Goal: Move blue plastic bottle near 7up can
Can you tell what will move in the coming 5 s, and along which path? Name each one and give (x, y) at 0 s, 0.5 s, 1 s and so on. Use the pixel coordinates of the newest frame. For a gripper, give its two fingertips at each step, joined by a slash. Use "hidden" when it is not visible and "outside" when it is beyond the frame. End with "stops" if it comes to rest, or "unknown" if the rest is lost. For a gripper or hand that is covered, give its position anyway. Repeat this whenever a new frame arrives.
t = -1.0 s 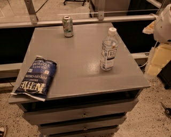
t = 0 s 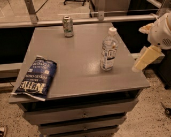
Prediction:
clear plastic bottle with white cap: (109, 50) (109, 50) (109, 50) (110, 47) (113, 38) (123, 23) (119, 19) (109, 16) (96, 14) (87, 18) (84, 21)
robot gripper with yellow fingers: (135, 70)/(140, 30) (123, 67)/(132, 34) (109, 66)/(118, 39) (103, 59)/(110, 40) (105, 48)/(110, 35) (114, 33)/(120, 19) (110, 29)/(116, 15) (101, 25)/(106, 13) (90, 21)/(94, 11) (80, 24)/(85, 16) (77, 27)/(81, 19)

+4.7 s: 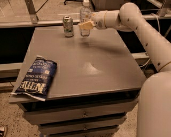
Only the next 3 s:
clear plastic bottle with white cap: (85, 19) (83, 22) (81, 23) (79, 23) stops
robot gripper with yellow fingers: (79, 26)/(83, 17) (77, 28)/(81, 20) (75, 28)/(78, 21) (73, 28)/(77, 21) (72, 31)/(77, 19) (72, 34)/(81, 17) (78, 34)/(90, 15)

